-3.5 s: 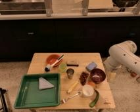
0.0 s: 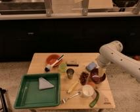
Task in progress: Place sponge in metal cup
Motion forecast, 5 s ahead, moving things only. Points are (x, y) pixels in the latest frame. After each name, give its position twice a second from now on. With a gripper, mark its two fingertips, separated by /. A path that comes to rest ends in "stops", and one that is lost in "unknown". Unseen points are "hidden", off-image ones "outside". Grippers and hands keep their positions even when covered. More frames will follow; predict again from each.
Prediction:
robot's right gripper: (100, 76)/(96, 62) (99, 75)/(95, 61) (98, 74)/(95, 61) (98, 73)/(94, 60) (98, 72)/(93, 59) (97, 72)/(93, 59) (97, 72)/(92, 60) (97, 72)/(92, 61) (98, 72)/(92, 60) (98, 69)/(92, 58) (99, 67)/(92, 56)

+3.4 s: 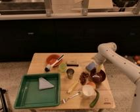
robot's right gripper: (97, 72)/(92, 60) (97, 72)/(92, 60) (98, 70)/(92, 58) (99, 67)/(92, 56) (98, 66)/(92, 55) (98, 66)/(92, 56) (97, 68)/(91, 58) (96, 70)/(89, 61) (95, 72)/(87, 62) (94, 70)/(90, 65) (92, 68)/(91, 67)

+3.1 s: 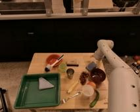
blue sponge: (91, 66) (91, 66) (91, 66) (90, 66) (90, 66) (89, 66) (89, 65) (88, 65) (88, 65) stops
robot's right gripper: (97, 69)/(91, 59) (96, 70)/(89, 61) (95, 72)/(87, 63) (94, 70)/(90, 66) (92, 68)/(91, 67) (92, 66)/(92, 66) (92, 65)/(91, 65) (92, 64)/(91, 63) (91, 64)/(90, 63) (90, 64)/(89, 63) (89, 64)/(88, 64)

